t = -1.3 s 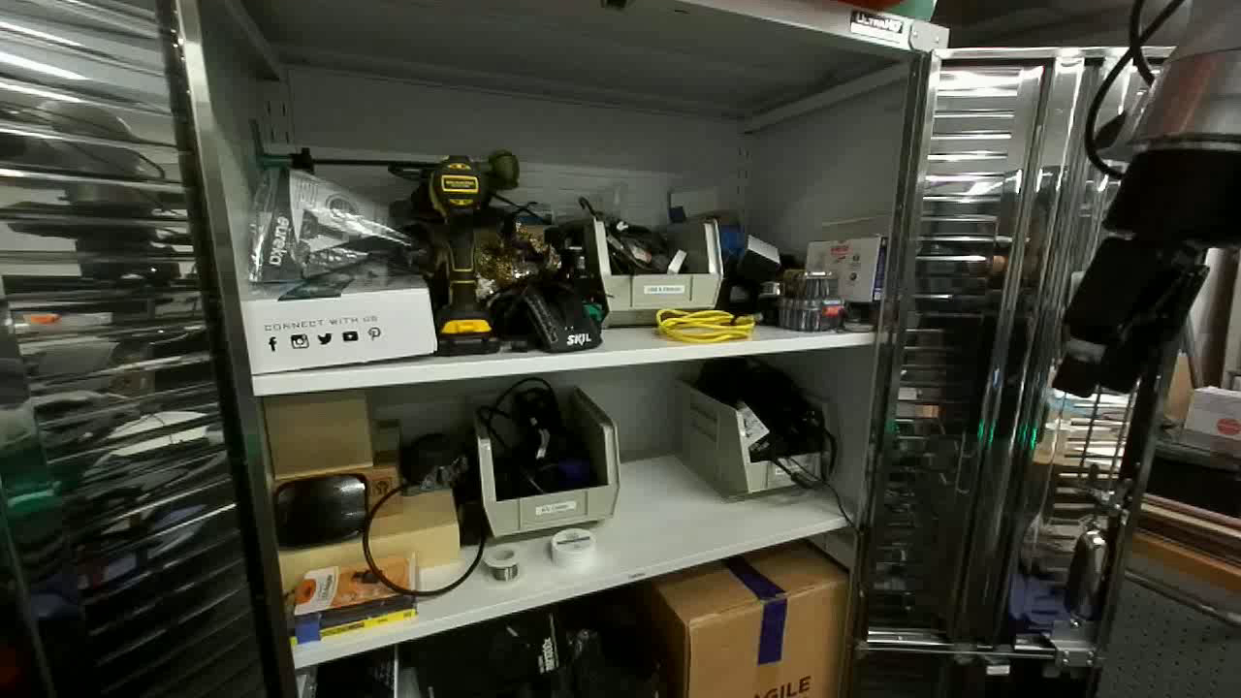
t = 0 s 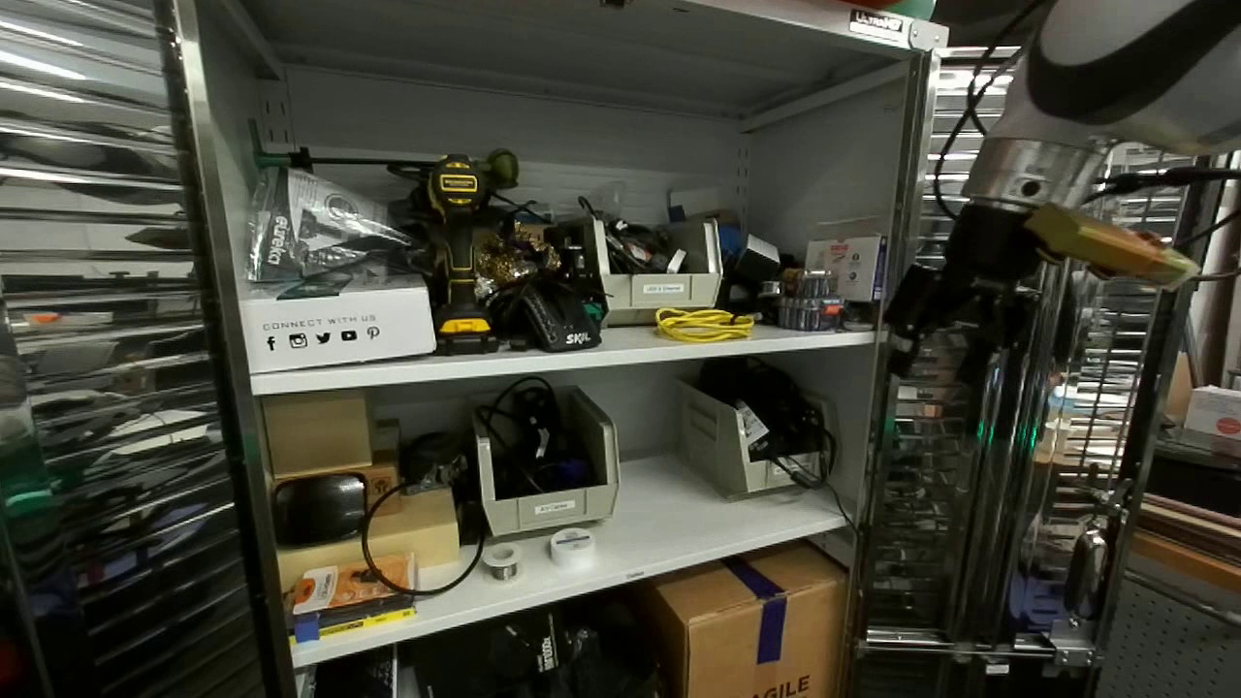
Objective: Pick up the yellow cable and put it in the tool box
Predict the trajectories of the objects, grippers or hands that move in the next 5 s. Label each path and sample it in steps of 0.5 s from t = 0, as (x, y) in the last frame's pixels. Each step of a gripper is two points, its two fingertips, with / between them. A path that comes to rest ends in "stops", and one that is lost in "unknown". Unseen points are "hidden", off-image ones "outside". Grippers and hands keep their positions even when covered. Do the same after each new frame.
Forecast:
yellow coiled cable: (704, 324) (704, 324) (704, 324) (704, 324) (706, 325) (709, 329) (708, 325) (725, 331) (731, 295) (712, 238) (676, 209)
gripper: (963, 385)/(899, 378) (857, 345)/(793, 333) (816, 313)/(754, 296) (785, 329)/(728, 314) (773, 338)/(733, 331) (759, 339)/(752, 338) (753, 324)/(747, 323) (775, 313)/(768, 311) (799, 291)/(792, 289) (766, 239)/(761, 235) (717, 211)/(713, 207)

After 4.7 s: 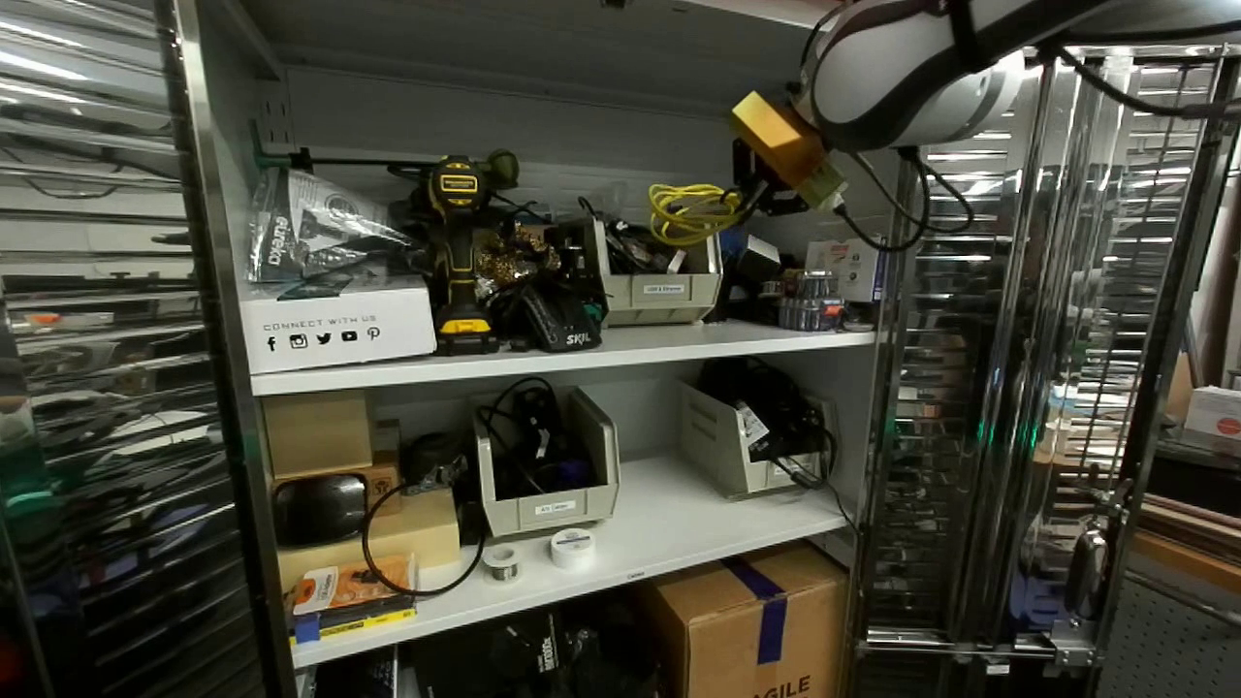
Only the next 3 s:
yellow coiled cable: (694, 213) (660, 206) (647, 223) (648, 233) stops
gripper: (742, 221)/(737, 217) (701, 214)/(698, 210) (683, 245)/(679, 241) (691, 249)/(663, 227) (704, 244)/(660, 214) (718, 244)/(666, 220) (776, 309)/(714, 296)

